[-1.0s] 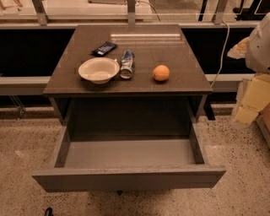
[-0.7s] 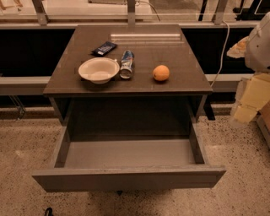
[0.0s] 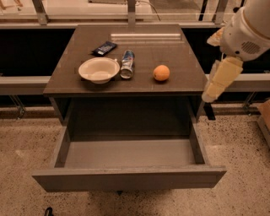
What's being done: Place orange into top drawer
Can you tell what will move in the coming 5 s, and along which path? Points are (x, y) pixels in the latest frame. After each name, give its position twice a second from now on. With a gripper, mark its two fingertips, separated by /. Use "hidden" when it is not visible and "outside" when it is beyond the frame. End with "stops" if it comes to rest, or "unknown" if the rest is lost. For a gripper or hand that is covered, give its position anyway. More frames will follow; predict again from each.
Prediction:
orange: (161, 73) (161, 73) (161, 73) (161, 73) (161, 73) (161, 73) (160, 76) (157, 75) (154, 67) (158, 79) (158, 92)
robot gripper with yellow fingers: (206, 100)/(208, 42) (183, 77)/(191, 28) (173, 73)/(182, 30) (168, 79)/(177, 39) (163, 85)/(171, 49) (157, 91)/(165, 58) (154, 90)/(161, 68) (152, 86)/(157, 70) (148, 77)/(153, 62) (152, 91)/(155, 72) (152, 105)/(155, 85)

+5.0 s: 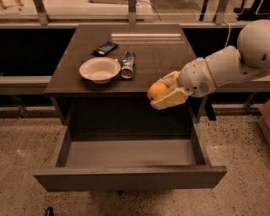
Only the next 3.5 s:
orange: (158, 92) (143, 100) (123, 128) (122, 129) (121, 127) (121, 133) (121, 140) (120, 140)
robot gripper with yellow fingers: (152, 105)/(155, 85) (136, 112)/(140, 92) (116, 139)/(120, 119) (116, 139)/(119, 120) (115, 137)/(118, 119) (116, 142)/(119, 126) (116, 148)/(119, 133) (116, 148)/(119, 133)

